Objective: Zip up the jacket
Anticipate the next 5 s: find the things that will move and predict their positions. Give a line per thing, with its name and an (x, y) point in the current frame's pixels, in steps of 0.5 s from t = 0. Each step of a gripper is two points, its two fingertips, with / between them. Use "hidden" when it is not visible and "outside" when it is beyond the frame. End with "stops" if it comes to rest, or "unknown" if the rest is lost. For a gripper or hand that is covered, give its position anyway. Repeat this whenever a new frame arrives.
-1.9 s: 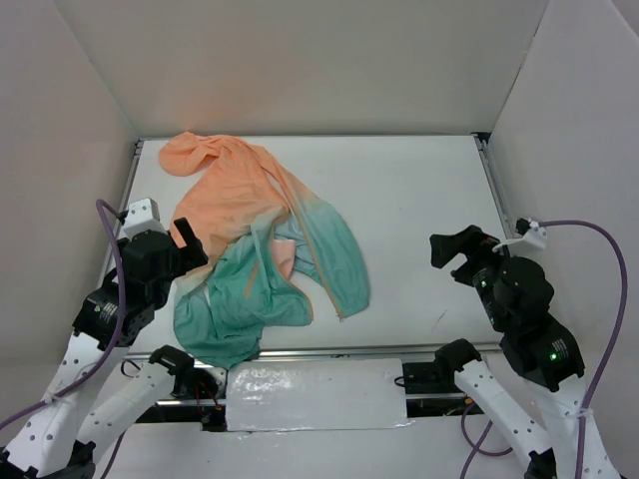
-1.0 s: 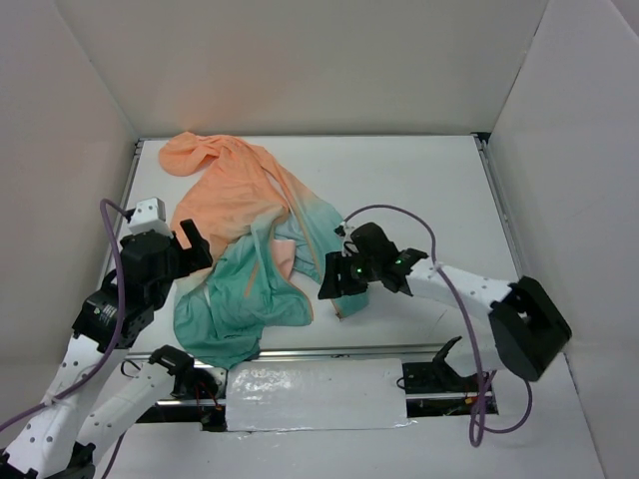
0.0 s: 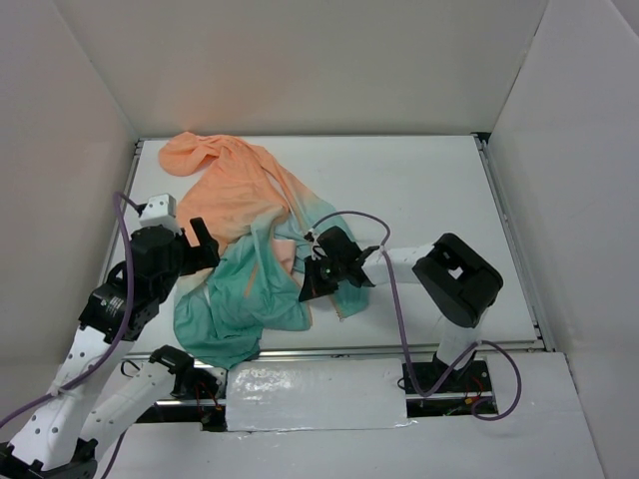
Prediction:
robot's left gripper: (179, 249)/(217, 242) (253, 264)/(278, 267) (271, 296)/(289, 298) (270, 308)/(286, 307) (269, 304)/(286, 304) (270, 306)/(286, 306) (279, 312)/(292, 311) (285, 327)/(298, 327) (284, 322)/(298, 322) (290, 322)/(296, 323) (291, 322)/(298, 322)
robot's right gripper: (300, 299)/(300, 299) (289, 253)/(289, 253) (286, 264)/(286, 264) (292, 297)/(304, 300) (307, 314)/(321, 315) (305, 319)/(313, 320) (301, 316)/(301, 316) (296, 307)/(296, 307) stops

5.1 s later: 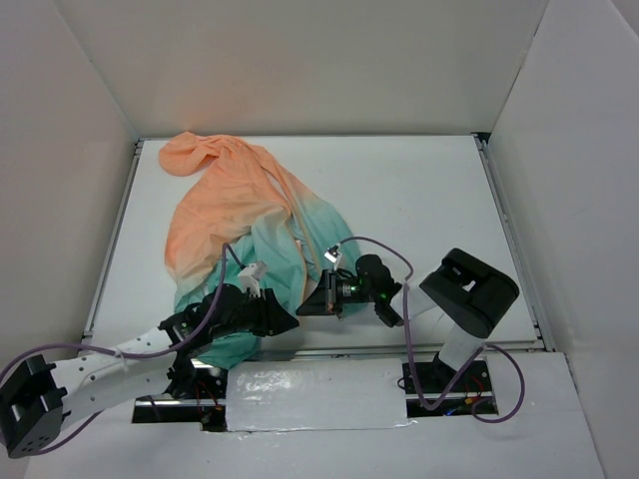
robot's left gripper: (290, 321)/(299, 322) (290, 325)/(297, 326) (292, 325)/(296, 326) (295, 323)/(295, 323) (291, 311)/(291, 311) (291, 309)/(291, 309) (290, 313)/(290, 313) (290, 313)/(290, 313) (288, 314)/(288, 314) (288, 291)/(288, 291) (286, 281)/(286, 281)
robot's right gripper: (297, 312)/(297, 312) (298, 312)/(298, 312) (298, 312)/(298, 312) (298, 310)/(308, 312) (337, 296)/(351, 294) (350, 308)/(361, 305) (342, 309)/(355, 304) (340, 312)/(352, 307) (336, 311)/(336, 311) (314, 298)/(314, 298) (318, 292)/(318, 292)

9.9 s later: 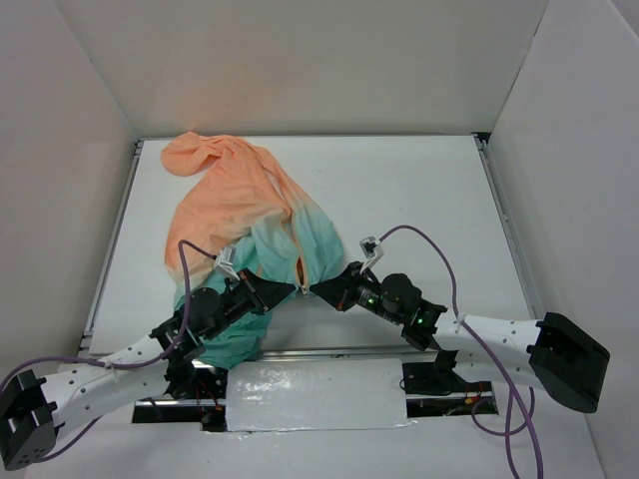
robot's left gripper: (293, 285)/(293, 285) (294, 287)/(294, 287) (294, 287)/(294, 287) (296, 287)/(296, 287) (296, 286)/(296, 286) (299, 293)/(299, 293) (301, 302)/(302, 302) (306, 320)/(306, 320) (310, 322)/(310, 322) stops
robot's right gripper: (312, 286)/(312, 286) (312, 286)/(312, 286) (312, 286)/(312, 286) (312, 285)/(312, 285) (311, 281)/(311, 281) (314, 281)/(314, 281) (316, 292)/(316, 292) (320, 309)/(320, 309) (318, 309)/(324, 310) (313, 305)/(327, 306) (315, 337)/(328, 341)

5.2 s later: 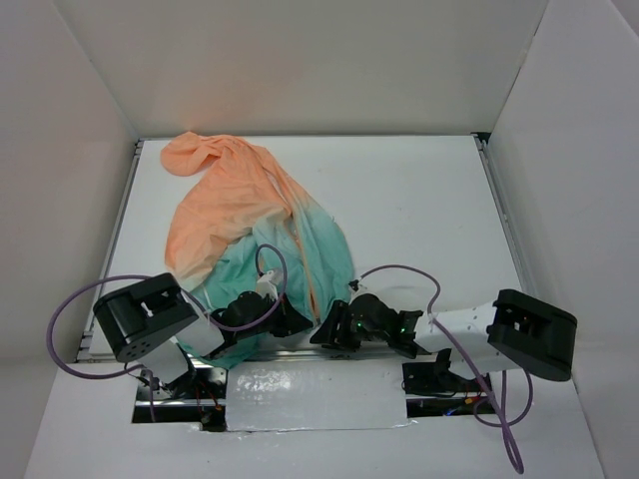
robot's right gripper: (311, 339)/(323, 344) (311, 323)/(321, 329) (318, 323)/(324, 327) (317, 321)/(325, 328) (317, 321)/(324, 327) (316, 321)/(323, 327) stops

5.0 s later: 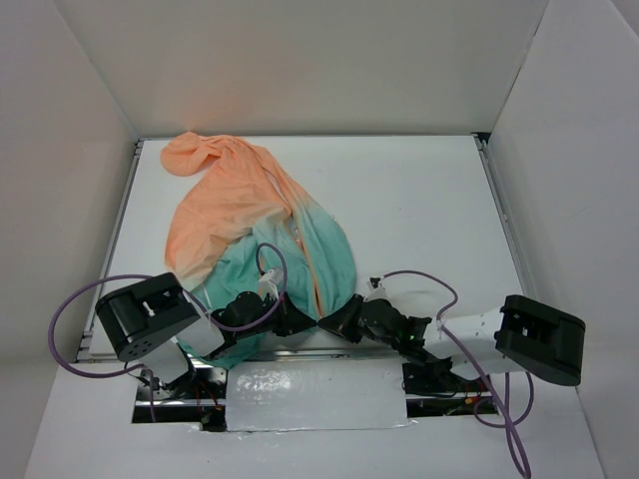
orange and teal hooded jacket: (252, 249) (252, 249) (252, 249) (252, 250) (252, 250) (252, 251) (255, 252) (282, 251) (314, 244) (327, 232) (328, 231)
robot's left gripper: (315, 322)/(315, 322) (315, 322)/(315, 322) (313, 323)/(314, 323) (313, 322)/(313, 322) (311, 328)/(311, 328) (311, 329)/(311, 329) (315, 334)/(315, 334) (325, 335)/(325, 335) (311, 335)/(311, 335) (301, 326)/(301, 326) (295, 319)/(323, 317)
robot's right gripper: (319, 322)/(320, 323) (320, 324)/(320, 324) (316, 321)/(316, 321) (316, 319)/(316, 319) (316, 323)/(316, 323) (317, 320)/(317, 320) (316, 289)/(316, 289) (330, 176)/(330, 176) (389, 128)/(389, 128) (410, 91)/(410, 91) (411, 59)/(418, 88)

